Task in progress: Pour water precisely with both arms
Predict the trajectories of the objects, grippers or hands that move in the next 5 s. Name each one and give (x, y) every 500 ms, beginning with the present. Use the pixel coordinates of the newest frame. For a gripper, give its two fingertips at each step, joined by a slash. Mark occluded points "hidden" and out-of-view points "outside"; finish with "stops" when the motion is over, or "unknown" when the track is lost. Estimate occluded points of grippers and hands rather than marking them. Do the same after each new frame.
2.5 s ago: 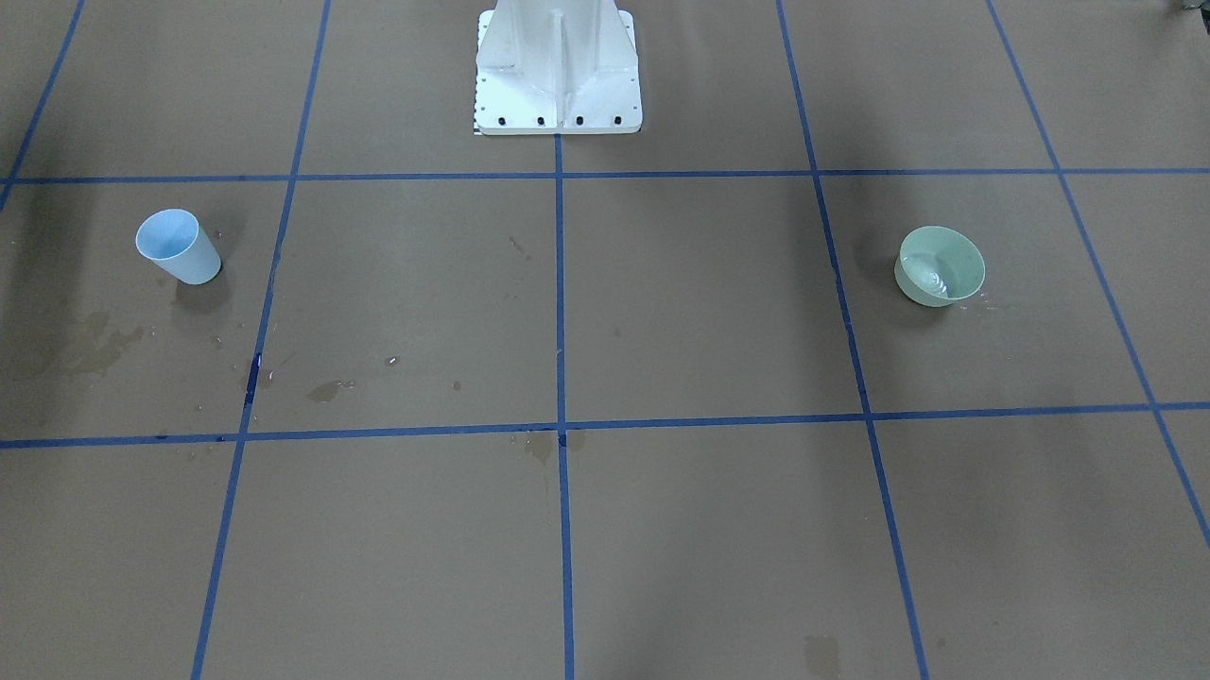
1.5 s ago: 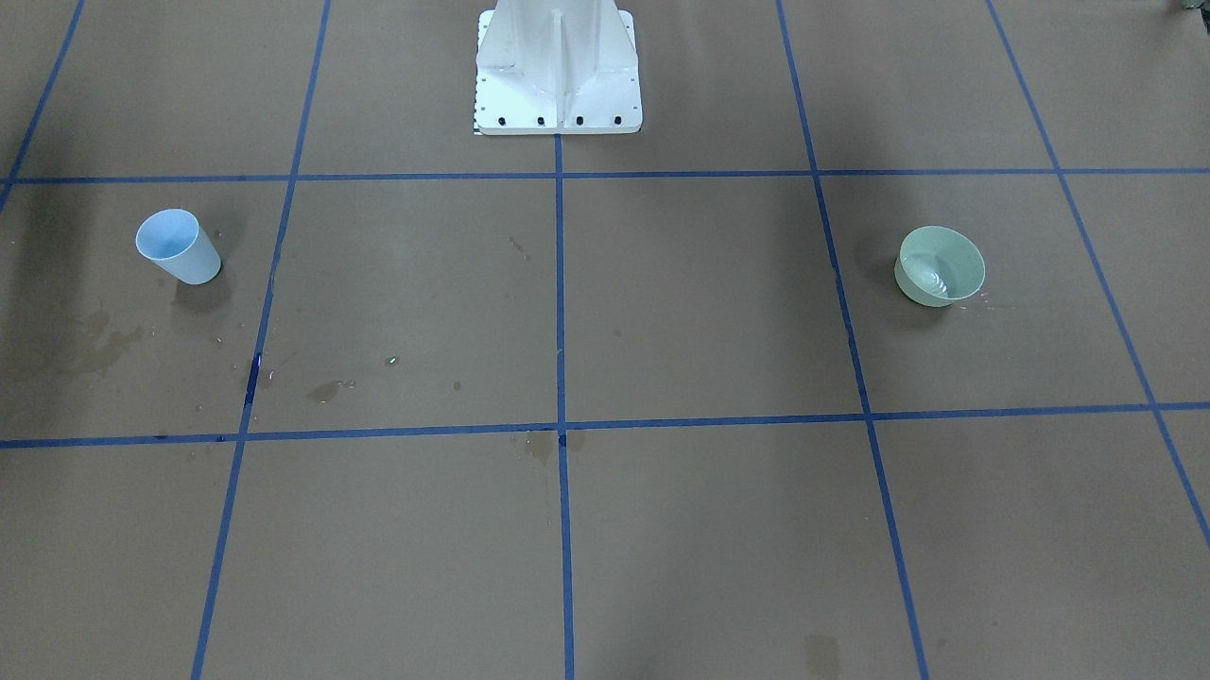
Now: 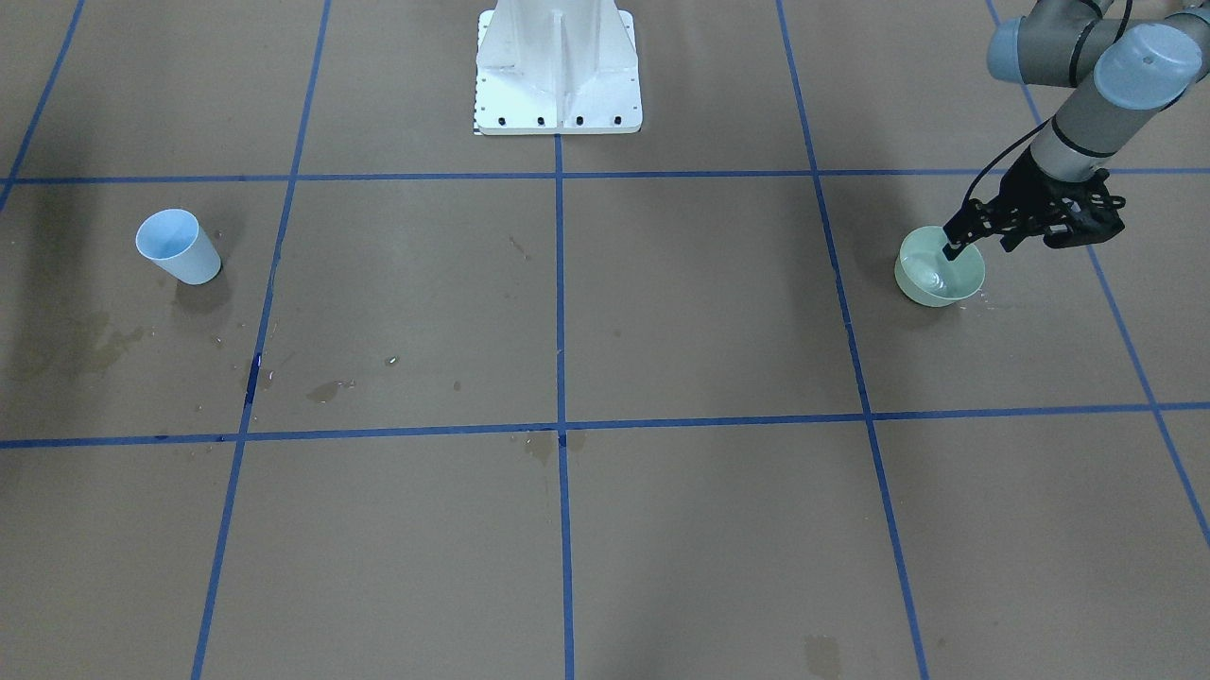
pale green bowl: (940, 266) (938, 266) (937, 266) (927, 265) (910, 263) (807, 285) (670, 318) (603, 337) (558, 349) stops
robot's left gripper: (1000, 249)/(947, 256) (992, 259)/(944, 266) (980, 263)/(952, 267) (963, 261)/(962, 261) (951, 249)/(949, 249) (854, 290)/(853, 290) (681, 309)/(679, 310) (604, 329)/(603, 329) (606, 332)/(592, 336) (638, 320)/(576, 336) (714, 291)/(647, 308)

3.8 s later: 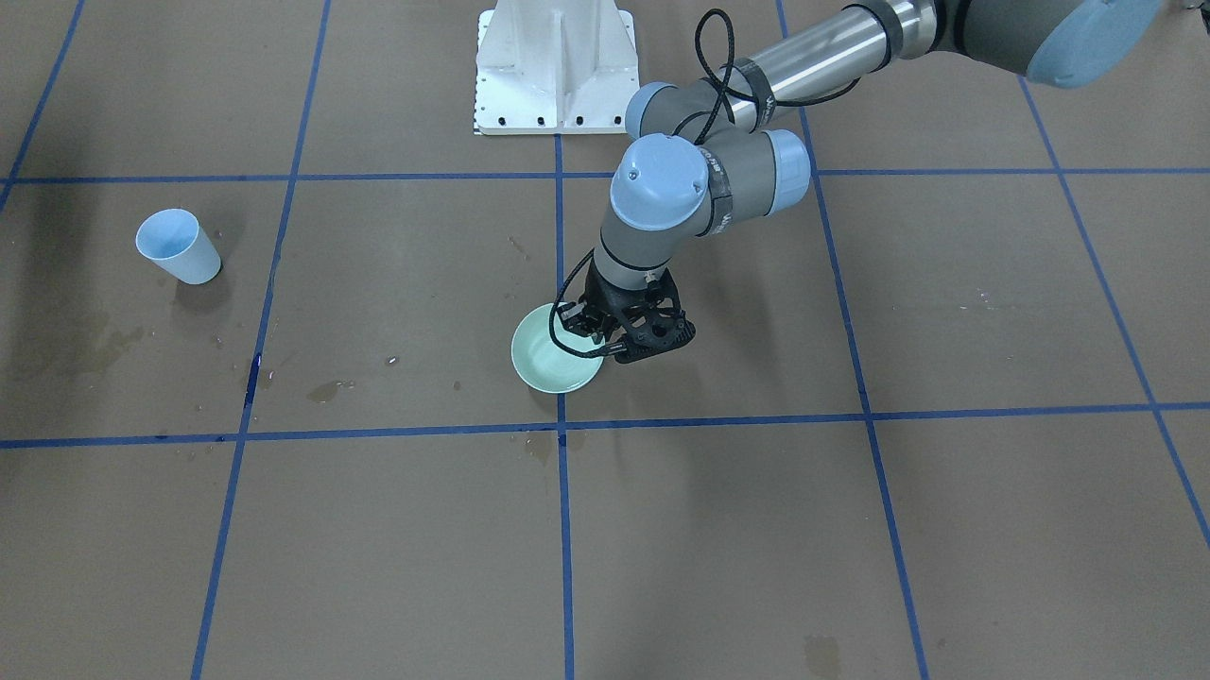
robot's left gripper: (601, 334)/(598, 335) (625, 324)/(574, 338) (689, 300)/(622, 317) (738, 285)/(672, 303) (761, 288)/(695, 306) stops
robot's right gripper: outside outside outside (97, 186)/(15, 165) (221, 183)/(148, 160) (251, 177)/(184, 150) (246, 204)/(182, 179) (232, 224)/(171, 198) (216, 238)/(155, 211) (203, 249)/(142, 221) (208, 256)/(146, 228)

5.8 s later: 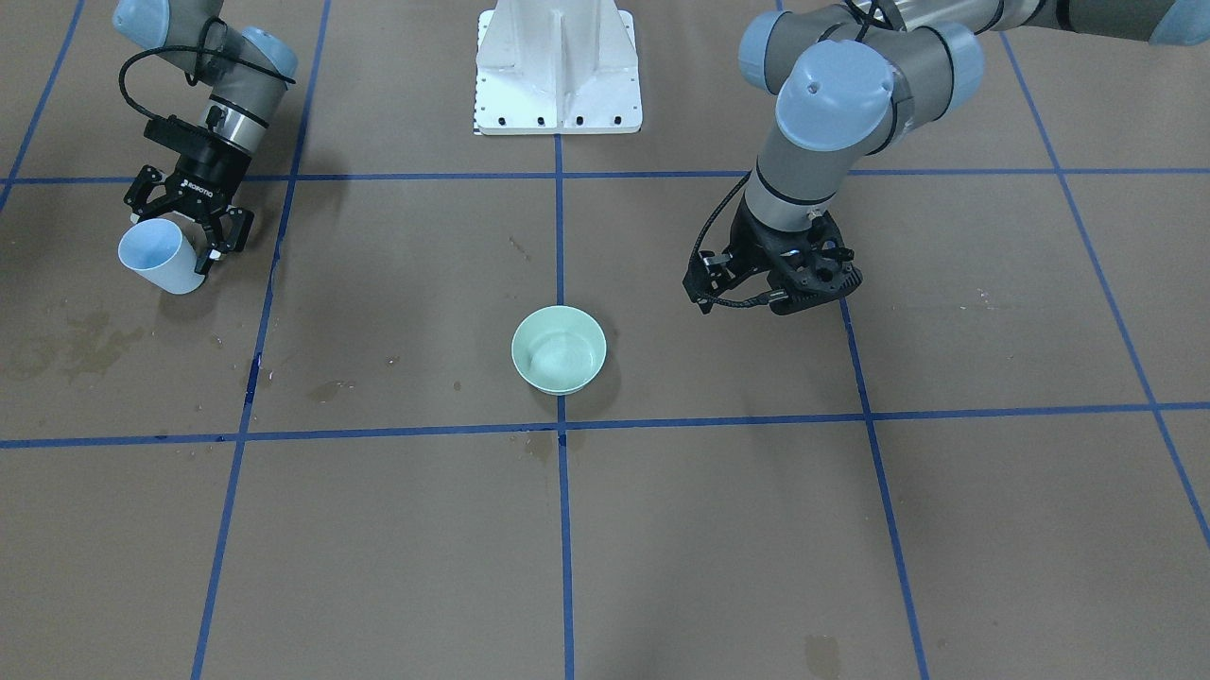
light blue cup: (163, 257) (164, 259) (164, 261) (164, 261) (169, 267) (173, 274) (178, 281) (223, 280) (318, 282) (413, 283) (446, 279)
robot's left gripper: (770, 286)/(705, 305) (770, 285)/(706, 304) (773, 280)/(709, 298) (773, 279)/(709, 297) (773, 279)/(709, 297) (775, 277)/(710, 295) (775, 276)/(710, 294) (775, 276)/(710, 294) (788, 279)/(721, 293) (843, 295)/(773, 306) (877, 303)/(806, 314)
robot's right gripper: (197, 272)/(136, 245) (205, 281)/(144, 253) (204, 287)/(143, 259) (197, 292)/(136, 263) (185, 298)/(138, 276) (196, 306)/(145, 287) (218, 312)/(161, 304) (268, 303)/(209, 311) (371, 296)/(319, 319) (447, 296)/(402, 322) (498, 287)/(455, 314)

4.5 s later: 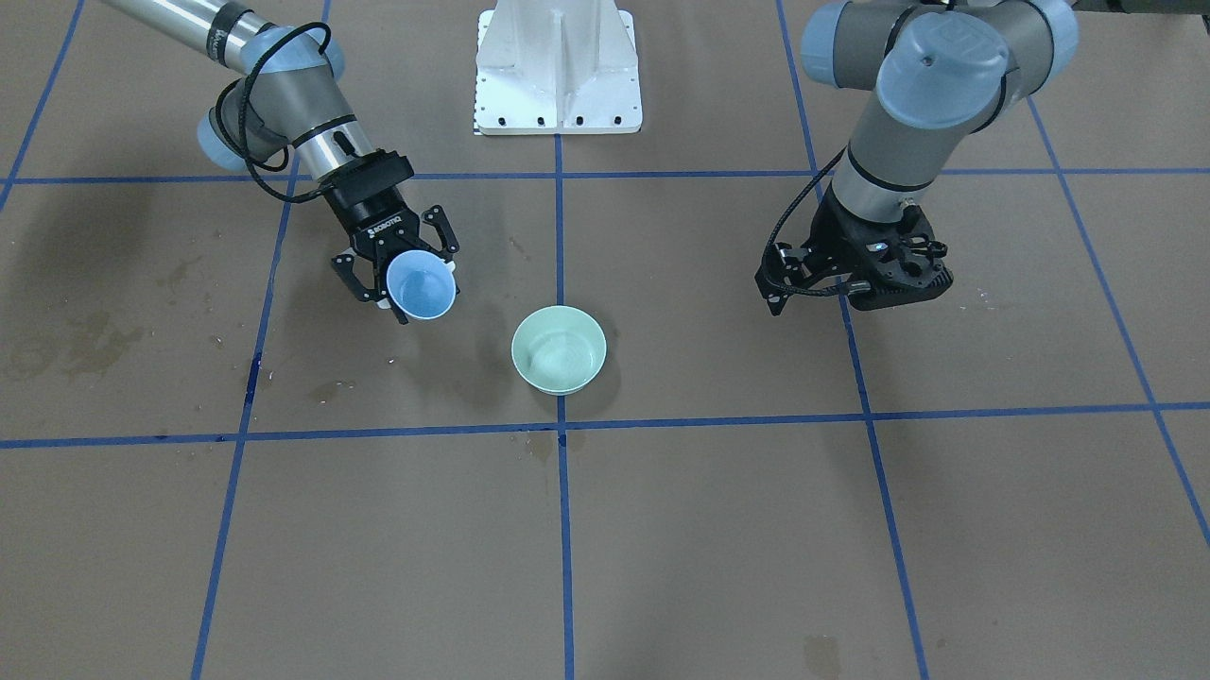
light blue cup: (418, 283) (447, 278) (477, 273) (506, 268) (507, 275) (508, 282) (517, 291) (532, 301) (536, 300) stops
robot's left gripper: (845, 296)/(775, 307) (878, 303)/(808, 314) (890, 303)/(819, 314) (893, 303)/(823, 315) stops
robot's right gripper: (451, 296)/(406, 322) (499, 287)/(457, 314) (515, 281)/(476, 307) (521, 271)/(483, 296) (518, 270)/(480, 296) (511, 273)/(475, 299) (525, 281)/(489, 309) (535, 288)/(499, 315) (535, 287)/(500, 315) (535, 278)/(500, 305) (535, 276)/(500, 304)

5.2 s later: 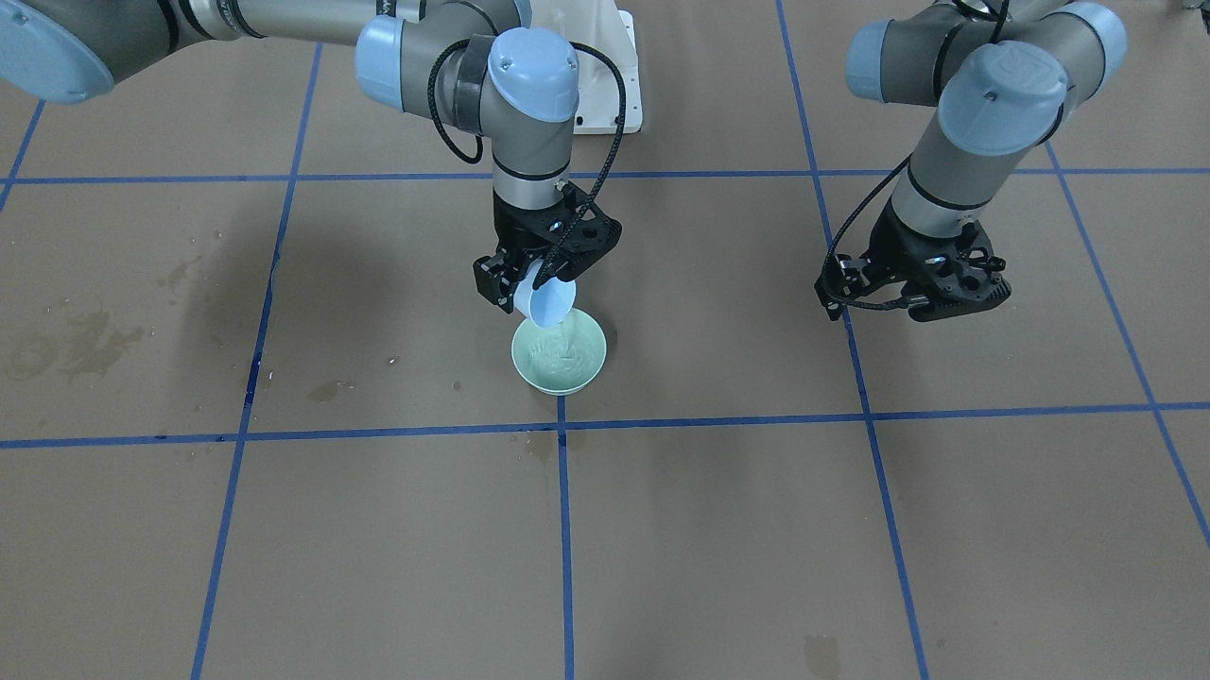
light blue cup: (543, 295) (488, 302) (434, 310) (341, 316) (139, 320) (68, 324) (81, 328) (93, 333) stops
robot's right gripper: (540, 278)/(505, 305) (540, 286)/(503, 315) (528, 304)/(482, 331) (384, 326)/(323, 340) (171, 331)/(104, 329) (67, 368)/(3, 357) (116, 366)/(58, 358) (135, 363)/(79, 356) stops

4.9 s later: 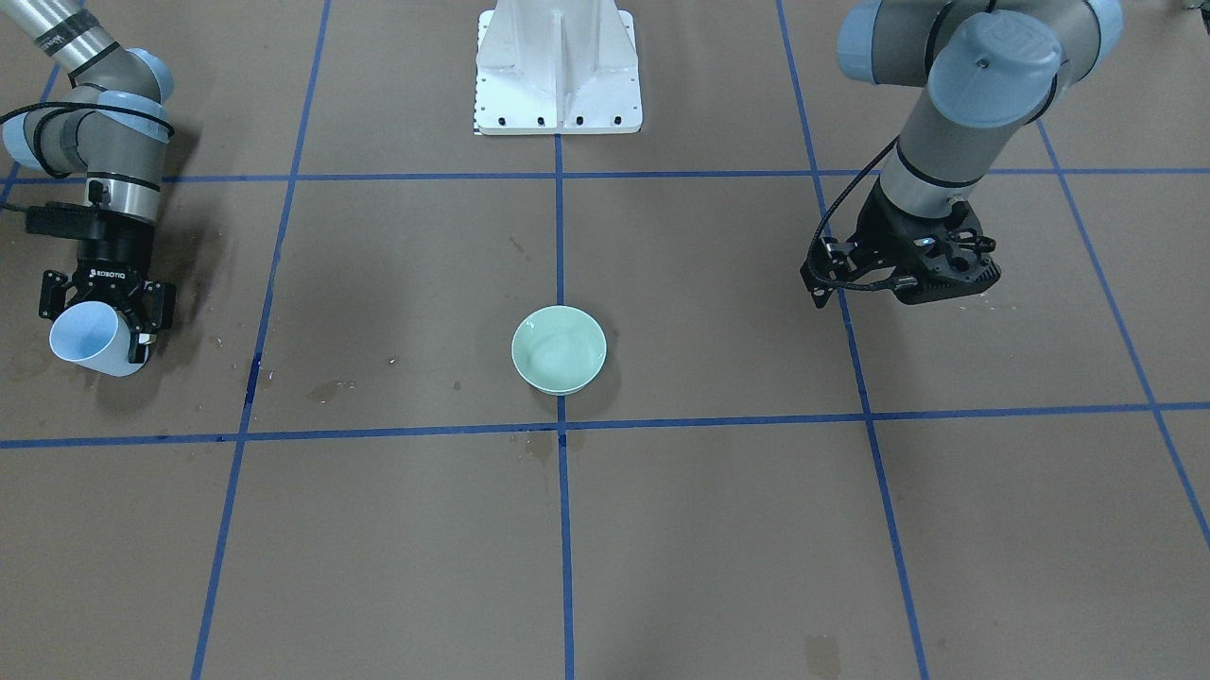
robot's left gripper: (889, 289)/(819, 300) (888, 289)/(818, 300) (888, 289)/(818, 300) (889, 288)/(819, 300) (889, 283)/(818, 294) (871, 282)/(799, 293) (800, 285)/(730, 295) (733, 312)/(670, 318) (649, 328)/(586, 333) (627, 331)/(569, 337) (613, 338)/(567, 343)
robot's right gripper: (131, 363)/(71, 357) (141, 357)/(69, 351) (124, 343)/(49, 339) (123, 329)/(47, 327) (100, 291)/(21, 291) (86, 270)/outside outside outside outside outside outside

